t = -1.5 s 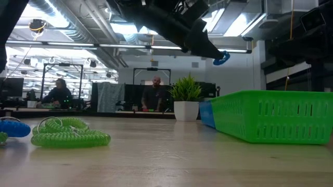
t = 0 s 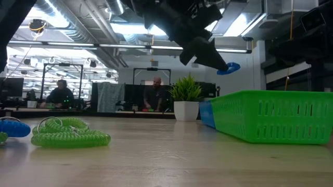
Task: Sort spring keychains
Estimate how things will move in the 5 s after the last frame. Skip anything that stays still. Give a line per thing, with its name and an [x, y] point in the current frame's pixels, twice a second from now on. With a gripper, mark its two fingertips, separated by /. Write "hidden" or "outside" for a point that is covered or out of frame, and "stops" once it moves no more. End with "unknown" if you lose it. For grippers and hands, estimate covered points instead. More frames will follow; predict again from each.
blue spring keychain: [229, 69] [224, 76] [219, 87] hidden hidden hidden hidden hidden hidden hidden hidden
left gripper: [228, 69]/[226, 68] [223, 76]/[221, 75] [219, 85]/[217, 85] [219, 86]/[217, 86] [220, 84]/[217, 84] [209, 51]/[206, 52] [183, 31]/[180, 31] [145, 51]/[141, 51] [108, 61]/[104, 62] [97, 86]/[92, 85] [87, 115]/[85, 114]

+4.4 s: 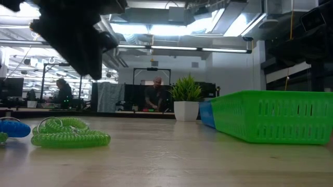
green spring keychain: [66, 125] [66, 125] [63, 126] [72, 117] [88, 102] hidden hidden hidden [197, 8] [229, 33] [231, 38]
left gripper: [99, 79]/[94, 79] [89, 113]/[84, 112] [79, 125]/[87, 124] [82, 120]/[91, 119] [92, 103]/[98, 102] outside outside outside [197, 6]/[194, 6] [228, 32]/[225, 31] [230, 37]/[228, 36]

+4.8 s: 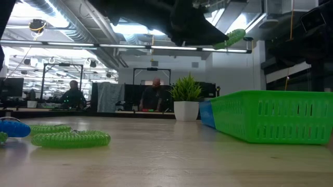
green spring keychain: [229, 39] [234, 36] [235, 31] [237, 37] hidden hidden hidden hidden hidden hidden hidden
left gripper: [229, 39]/[226, 38] [233, 35]/[230, 34] [235, 30]/[233, 29] [236, 35]/[234, 35] [243, 56]/[240, 56] [250, 81]/[247, 81] [249, 93]/[244, 92] [222, 82]/[217, 82] [113, 90]/[124, 89] [45, 116]/[65, 114] [49, 116]/[68, 114]

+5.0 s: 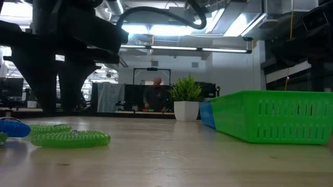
green spring keychain: [48, 130] [47, 130] [46, 130] [73, 125] hidden hidden hidden hidden hidden [211, 2] [223, 19]
left gripper: [49, 116]/[68, 114] [41, 126]/[59, 125] [40, 129]/[56, 128] [73, 122]/[78, 121] outside outside outside outside outside [210, 0]/[207, 0] [219, 20]/[217, 19]

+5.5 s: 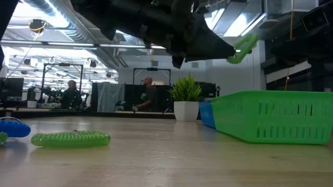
green spring keychain: [242, 49] [250, 44] [258, 39] hidden hidden hidden hidden hidden hidden hidden hidden
green spring keychain: [71, 139] [71, 139] [71, 139] [71, 139] [71, 139] [71, 139] [71, 139] [71, 139] [74, 139] [81, 137] [88, 136]
left gripper: [236, 52]/[233, 51] [242, 48]/[240, 46] [249, 43]/[246, 42] [245, 37]/[240, 41] [241, 31]/[235, 40] [200, 32]/[197, 39] [135, 37]/[138, 38] [90, 54]/[96, 51] [82, 81]/[88, 80] [85, 102]/[93, 100] [89, 123]/[98, 120]

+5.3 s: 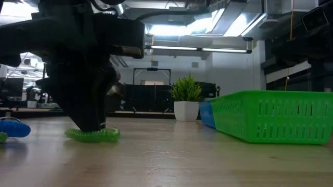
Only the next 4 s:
green spring keychain: [93, 135] [116, 98] [164, 32] [202, 29] [232, 26] hidden hidden hidden hidden
left gripper: [91, 135]/[101, 132] [116, 96]/[122, 94] [159, 31]/[162, 29] [199, 29]/[199, 27] [232, 28]/[229, 29] [234, 32]/[230, 39] [197, 29]/[197, 39] [97, 32]/[108, 32] [25, 88]/[31, 86]

